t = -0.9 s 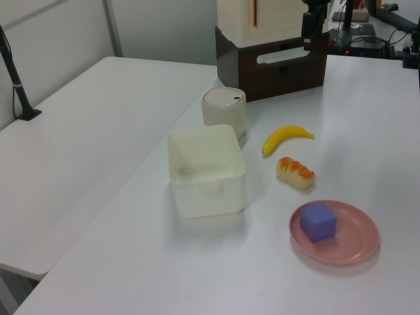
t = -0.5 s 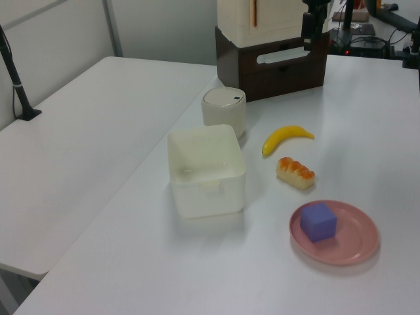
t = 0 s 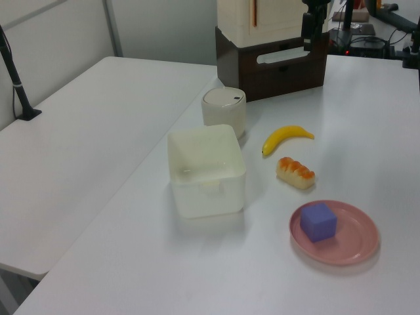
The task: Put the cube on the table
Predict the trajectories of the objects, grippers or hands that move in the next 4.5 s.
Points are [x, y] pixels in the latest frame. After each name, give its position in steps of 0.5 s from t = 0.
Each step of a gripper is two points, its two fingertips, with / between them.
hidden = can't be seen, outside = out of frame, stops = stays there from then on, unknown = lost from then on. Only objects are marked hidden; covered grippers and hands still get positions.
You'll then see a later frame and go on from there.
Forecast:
purple cube: [318, 222] [318, 222] [318, 222] [318, 222] [319, 223] [321, 226] [320, 214] [304, 166] [297, 147] [294, 144]
yellow banana: [284, 136] [284, 136] [284, 136] [284, 136] [284, 136] [284, 136] [284, 136] [284, 136] [278, 134] [275, 133]
gripper: [317, 38]/[308, 51] [308, 53]/[301, 66] [296, 96]/[295, 112] [300, 148]/[308, 168] [310, 190]/[328, 211] [315, 208]/[334, 228] [318, 204]/[330, 217] [303, 154]/[311, 165] [293, 113]/[295, 125] [292, 88]/[288, 104]

